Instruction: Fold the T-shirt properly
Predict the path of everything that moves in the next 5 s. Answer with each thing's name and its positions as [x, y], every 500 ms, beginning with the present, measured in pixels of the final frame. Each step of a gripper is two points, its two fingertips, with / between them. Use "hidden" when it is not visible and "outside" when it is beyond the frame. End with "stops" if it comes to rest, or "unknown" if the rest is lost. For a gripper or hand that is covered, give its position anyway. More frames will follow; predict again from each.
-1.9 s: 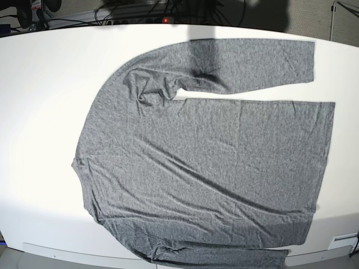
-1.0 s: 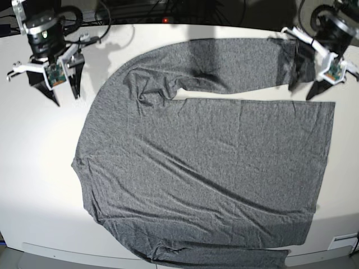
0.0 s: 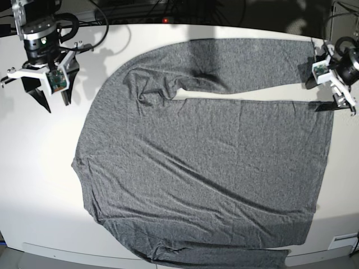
robot's left gripper: [316, 109]/[309, 89] [321, 114]/[317, 95] [319, 102]/[319, 102] [320, 116]/[317, 101] [327, 108]/[323, 94] [316, 100]/[315, 98] [317, 99]/[317, 99] [317, 99]/[316, 98] [317, 99]/[317, 99] [317, 100]/[317, 99] [313, 104]/[313, 103]
robot's right gripper: [72, 101]/[57, 110] [73, 98]/[57, 105] [109, 75]/[97, 89] [111, 72]/[100, 85] [112, 73]/[100, 87] [112, 73]/[101, 87] [110, 60]/[101, 78] [104, 52]/[101, 70] [126, 54]/[126, 68] [125, 55]/[125, 56] [118, 78]/[117, 79]

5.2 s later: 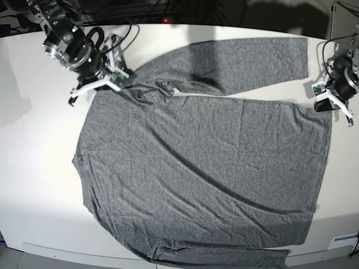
grey long-sleeved T-shirt: [206, 155] [206, 161] [204, 169] [202, 177] [200, 180] stops
robot's left gripper: [318, 108]/[318, 108] [321, 138]/[320, 138] [320, 159]/[319, 159] [319, 174]/[319, 174] [321, 177]/[321, 177] [312, 180]/[311, 180] [305, 183]/[304, 182] [312, 180]/[311, 179] [314, 182]/[314, 182] [314, 182]/[314, 182] [320, 186]/[313, 181]
robot's right gripper: [118, 89]/[118, 90] [131, 137]/[130, 138] [139, 170]/[139, 170] [130, 186]/[130, 186] [108, 191]/[107, 191] [108, 193]/[107, 193] [113, 181]/[112, 181] [112, 195]/[111, 195] [110, 200]/[109, 200] [114, 200]/[103, 203] [113, 200]/[103, 204]

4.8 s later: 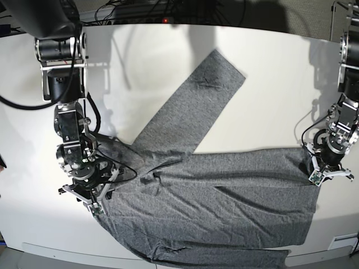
robot's left gripper: [314, 182]/[314, 182] [324, 189]/[317, 185] [311, 183]/[303, 179] [269, 118]/[259, 112] [215, 63]/[205, 52] [211, 56]/[202, 45] [212, 60]/[212, 59] [228, 69]/[220, 59] [220, 75]/[211, 64] [225, 66]/[223, 62] [233, 68]/[233, 68]
robot's right gripper: [113, 200]/[103, 204] [113, 200]/[103, 204] [112, 192]/[101, 195] [104, 199]/[92, 202] [99, 202]/[88, 206] stops

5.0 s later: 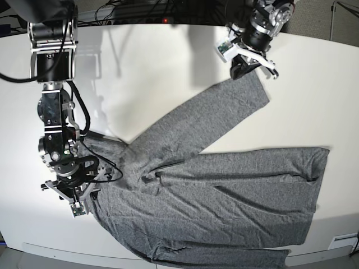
grey long-sleeved T-shirt: [202, 183] [202, 183] [202, 183] [202, 183] [202, 183] [202, 184] [201, 191] [201, 197] stops
robot's left gripper: [233, 68]/[233, 68] [232, 69]/[226, 62] [259, 86]/[247, 76] [256, 78]/[244, 68] [260, 78]/[248, 68] [254, 76]/[253, 75] [255, 124]/[254, 124] [275, 174]/[274, 173] [297, 196]/[296, 196] [294, 194]/[293, 193] [294, 193]/[293, 192]
robot's right gripper: [99, 201]/[87, 205] [98, 201]/[87, 204] [98, 200]/[87, 203] [98, 200]/[87, 203] [98, 200]/[87, 203] [98, 201]/[87, 204] [98, 200]/[87, 203] [97, 195]/[86, 199] [97, 195]/[86, 199] [127, 174]/[118, 182] [163, 144]/[160, 157]

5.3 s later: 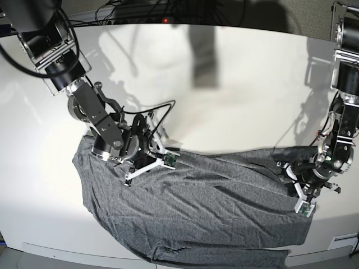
robot's left gripper: [294, 193]/[293, 192] [294, 193]/[293, 192] [294, 193]/[293, 192] [294, 193]/[293, 192] [294, 193]/[293, 192] [294, 193]/[293, 192] [300, 194]/[299, 194] [303, 188]/[302, 188] [308, 177]/[307, 176] [314, 189]/[313, 189] [309, 194]/[308, 193]
robot's right gripper: [162, 147]/[159, 155] [176, 151]/[173, 159] [169, 155]/[167, 163] [175, 143]/[174, 152] [166, 147]/[165, 150] [165, 155]/[165, 156] [166, 186]/[166, 186] [161, 197]/[161, 198] [156, 215]/[155, 215] [162, 204]/[162, 204] [160, 180]/[158, 182]

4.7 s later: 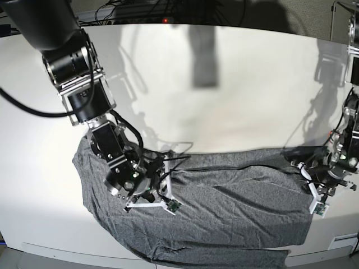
robot's left gripper: [309, 191]/[308, 191] [313, 191]/[312, 191] [312, 190]/[311, 189] [312, 190]/[311, 189] [312, 190]/[311, 189] [312, 197]/[311, 197] [290, 217]/[289, 216] [289, 202]/[288, 202] [293, 175]/[292, 174] [299, 174]/[299, 174] [298, 174]/[297, 173]
robot's right gripper: [167, 185]/[166, 186] [158, 177]/[152, 185] [154, 169]/[148, 178] [146, 165]/[141, 172] [148, 180]/[148, 181] [138, 199]/[138, 200] [117, 210]/[117, 210] [118, 206]/[117, 206] [117, 179]/[116, 179] [113, 180]/[112, 180] [111, 181]/[111, 181]

